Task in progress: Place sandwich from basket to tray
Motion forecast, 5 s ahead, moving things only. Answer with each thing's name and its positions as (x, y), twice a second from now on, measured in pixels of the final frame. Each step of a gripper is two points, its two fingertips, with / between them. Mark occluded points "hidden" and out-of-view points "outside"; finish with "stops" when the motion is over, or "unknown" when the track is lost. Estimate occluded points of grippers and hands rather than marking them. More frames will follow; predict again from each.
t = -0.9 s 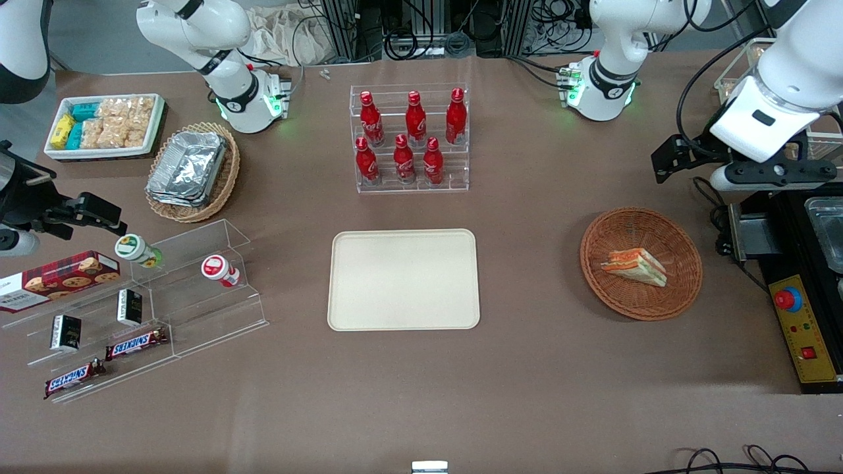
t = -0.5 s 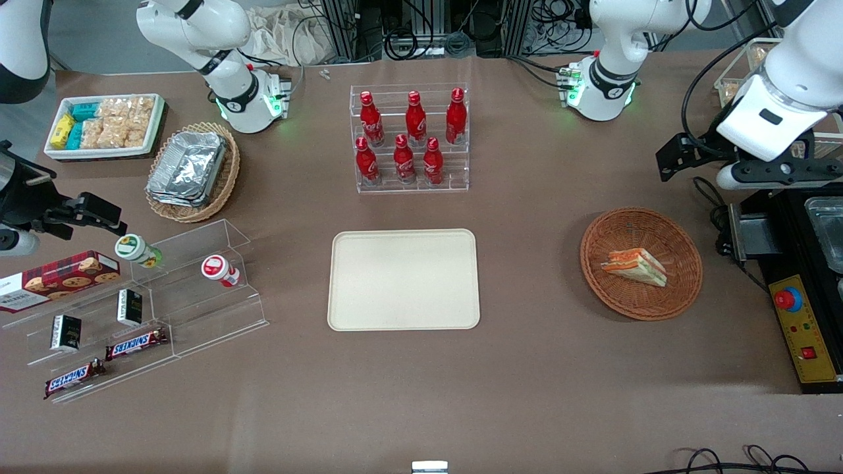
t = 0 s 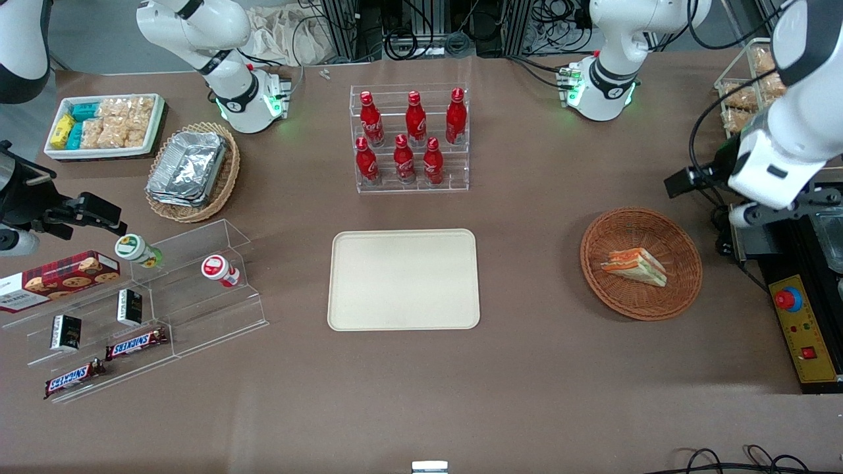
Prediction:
wrapped triangular sandwich: (636, 266) (636, 266) (636, 266) (632, 260) (633, 264) (634, 265) (633, 265) (632, 265) (644, 254) (569, 234) (502, 245)
gripper: (670, 195)/(719, 183) (670, 244)/(708, 225) (653, 278)/(673, 246) (628, 284)/(641, 252) (636, 289)/(648, 255) (647, 280)/(658, 245) (631, 283)/(642, 250) (635, 276)/(639, 262) (651, 263)/(654, 256) (567, 230)/(574, 226) (478, 220)/(486, 219)

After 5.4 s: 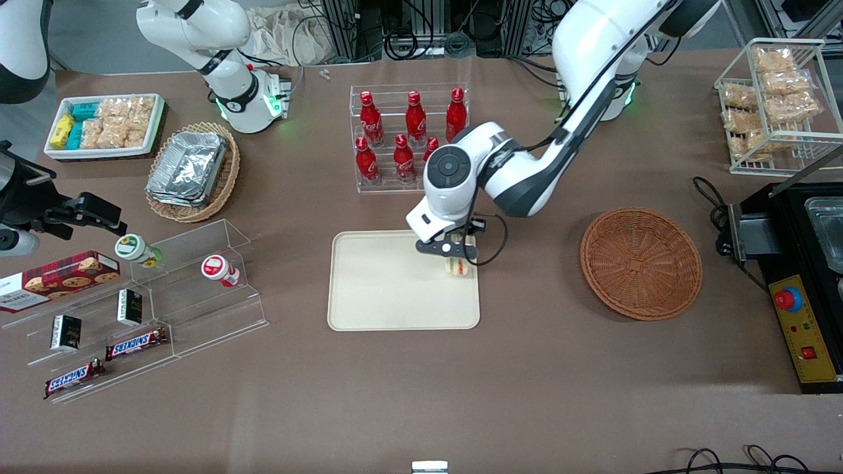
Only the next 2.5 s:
gripper: (452, 235)/(460, 236) (449, 252)/(455, 253) (444, 254)/(462, 257) (466, 249)/(507, 250) (560, 227)/(610, 231) (650, 205)/(704, 209)

